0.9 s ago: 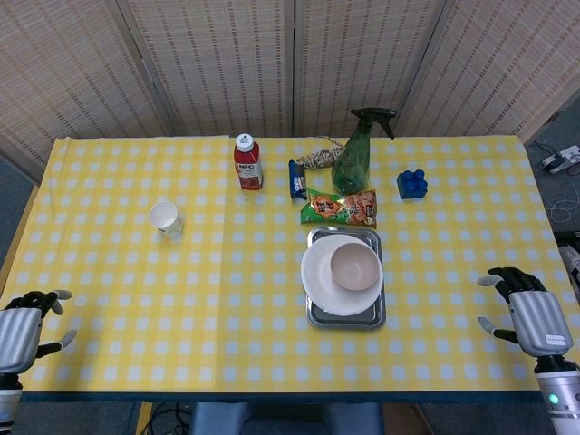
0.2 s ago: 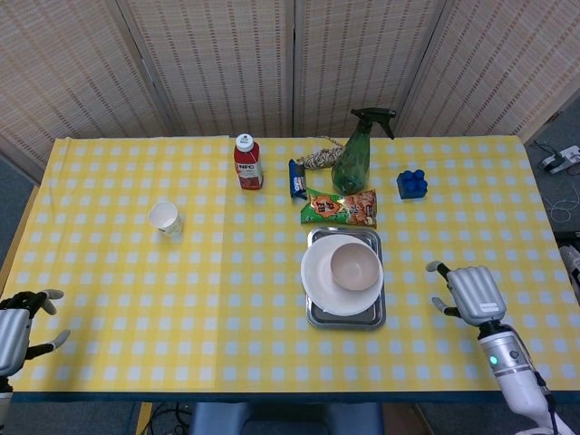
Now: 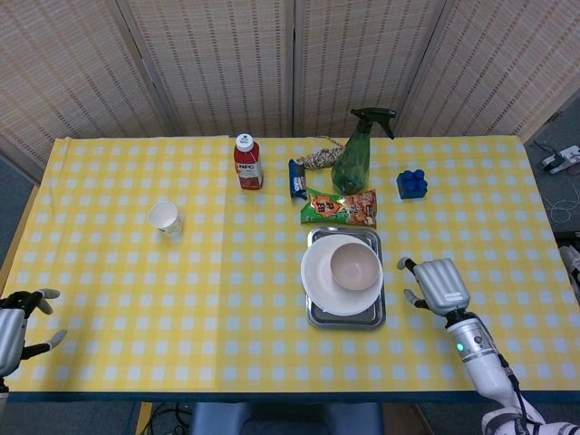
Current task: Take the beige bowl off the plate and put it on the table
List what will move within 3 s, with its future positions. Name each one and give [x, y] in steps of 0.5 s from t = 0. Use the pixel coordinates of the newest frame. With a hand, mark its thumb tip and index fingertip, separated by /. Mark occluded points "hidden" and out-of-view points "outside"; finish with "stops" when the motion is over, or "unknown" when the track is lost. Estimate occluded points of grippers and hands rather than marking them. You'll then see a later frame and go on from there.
beige bowl: [354, 266] [354, 266] [362, 261] [313, 243] [275, 267] [261, 275] [274, 266]
left robot hand: [65, 331]/[59, 294] [60, 331]/[52, 293] [58, 331]/[50, 293] [53, 329]/[44, 291] [44, 328]/[33, 290] [45, 330]/[34, 292] [54, 333]/[46, 295]
right robot hand: [405, 291]/[399, 266] [375, 295]/[370, 275] [368, 288]/[363, 275] [322, 271]/[314, 256] [302, 285]/[279, 250] [327, 291]/[304, 253] [383, 289]/[375, 264]

